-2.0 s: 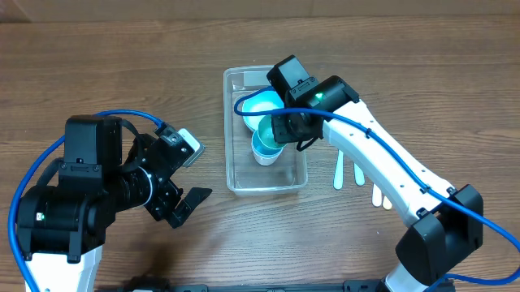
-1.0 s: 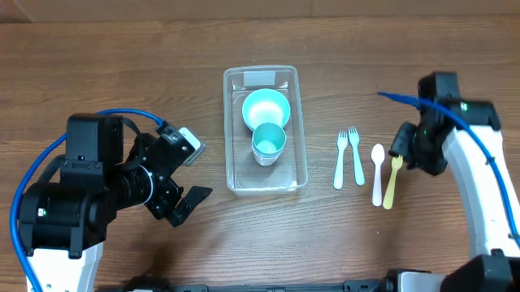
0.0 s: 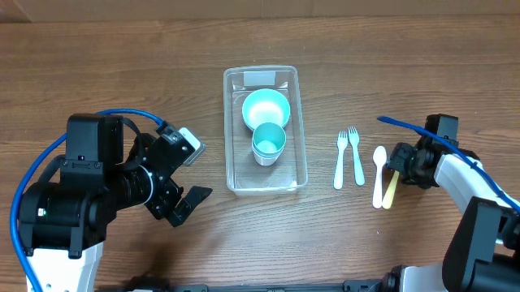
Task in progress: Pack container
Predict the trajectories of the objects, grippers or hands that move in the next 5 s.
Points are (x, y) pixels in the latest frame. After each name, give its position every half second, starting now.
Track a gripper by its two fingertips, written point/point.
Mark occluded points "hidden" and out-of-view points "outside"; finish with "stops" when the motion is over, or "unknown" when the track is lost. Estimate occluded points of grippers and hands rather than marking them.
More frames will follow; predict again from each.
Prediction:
yellow fork: (394, 182) (394, 182) (394, 182) (395, 184) (375, 150) (314, 150) (264, 185) (242, 212) (231, 230) stops
robot's left gripper: (177, 155)/(210, 191) (177, 155)/(210, 191) (177, 155)/(210, 191) (177, 155)/(210, 191) (177, 155)/(210, 191) (177, 155)/(210, 191) (177, 155)/(210, 191) (177, 155)/(210, 191) (177, 155)/(210, 191) (177, 152)/(210, 189) (171, 192)/(213, 203)
robot's right gripper: (390, 160)/(410, 172) (394, 158)/(409, 166) (392, 166)/(405, 172) (395, 167)/(402, 171) (405, 130)/(413, 134) (292, 143)/(297, 137) (248, 175)/(248, 167) (246, 166)/(253, 139) (260, 190)/(278, 165) (321, 176)/(358, 160) (329, 174)/(371, 162)

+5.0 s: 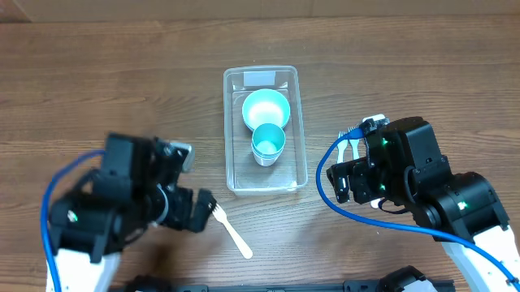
yellow fork: (231, 230) (231, 230) (231, 230) (231, 230) (226, 233) (223, 235) (210, 203) hidden hidden (270, 181) (270, 181)
robot's left gripper: (171, 192)/(213, 203) (199, 223)/(240, 215) (206, 229)/(247, 228) (204, 238)/(236, 227) (209, 236)/(229, 227) (219, 229)/(220, 228) (205, 198)/(205, 198) (271, 135)/(272, 136) (276, 166)/(276, 167) (258, 121)/(278, 162) (160, 104)/(204, 122)
robot's right gripper: (329, 174)/(371, 162) (328, 172)/(371, 161) (327, 169)/(370, 158) (326, 167)/(369, 155) (326, 167)/(369, 155) (326, 167)/(369, 155) (326, 167)/(368, 155) (346, 154)/(392, 150) (369, 149)/(417, 150) (360, 154)/(405, 154) (374, 137)/(412, 155)

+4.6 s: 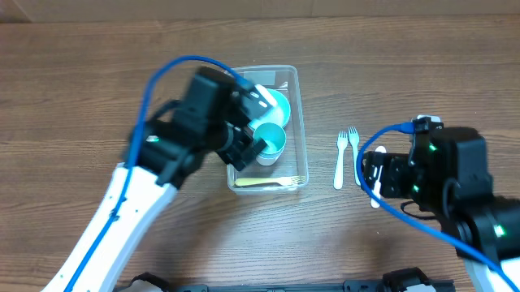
white spoon: (378, 176) (378, 176) (378, 176) (379, 176) (374, 153) (337, 130) (275, 163) (265, 170) stops
robot's left gripper: (227, 106)/(260, 141) (161, 106)/(204, 124) stops
robot's right gripper: (359, 159)/(404, 163) (383, 148)/(416, 166) (376, 169)/(398, 181) (370, 169)/(389, 176) (382, 155)/(384, 156) (317, 126)/(319, 125) (261, 169)/(261, 166) (257, 172)/(261, 150) (362, 119)/(384, 124) (353, 137)/(372, 140) (348, 142)/(367, 144)

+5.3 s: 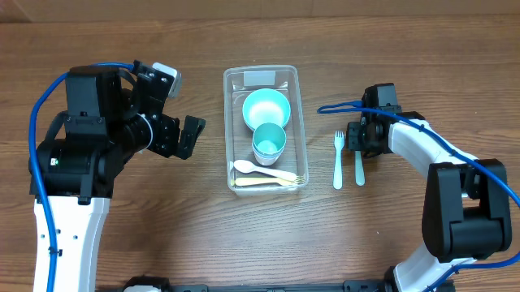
mint green fork: (357, 156) (345, 159) (309, 162) (273, 165) (269, 167) (268, 169) stops
light blue fork: (338, 160) (338, 160) (338, 160) (338, 160) (338, 160) (338, 160) (338, 160) (338, 160) (340, 158) (334, 148) (283, 153)
robot's right gripper: (350, 140)/(363, 142) (357, 127)/(364, 128) (281, 140)/(285, 133) (253, 163)/(254, 155) (249, 174)/(254, 152) (345, 113)/(369, 115) (332, 142)/(354, 145) (333, 140)/(353, 144) (338, 144)/(347, 145) (339, 122)/(347, 123) (259, 154)/(262, 147)

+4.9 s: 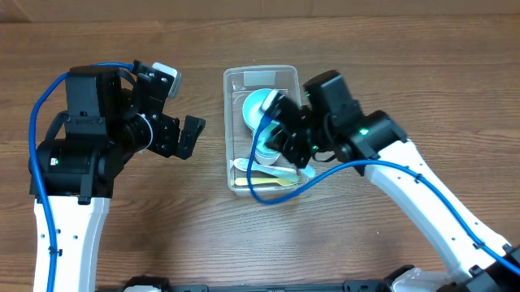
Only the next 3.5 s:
light blue fork: (285, 152) (272, 164) stops
robot's left gripper: (160, 106)/(203, 123) (160, 106)/(203, 123) (160, 106)/(203, 123) (160, 105)/(203, 123) (160, 105)/(203, 123) (160, 105)/(203, 123) (152, 103)/(199, 124) (166, 177)/(205, 187)
robot's right gripper: (269, 143)/(273, 136) (239, 178)/(242, 142) (297, 132)/(334, 113) (337, 119)/(383, 109) (354, 173)/(395, 165) (351, 177)/(391, 169) stops

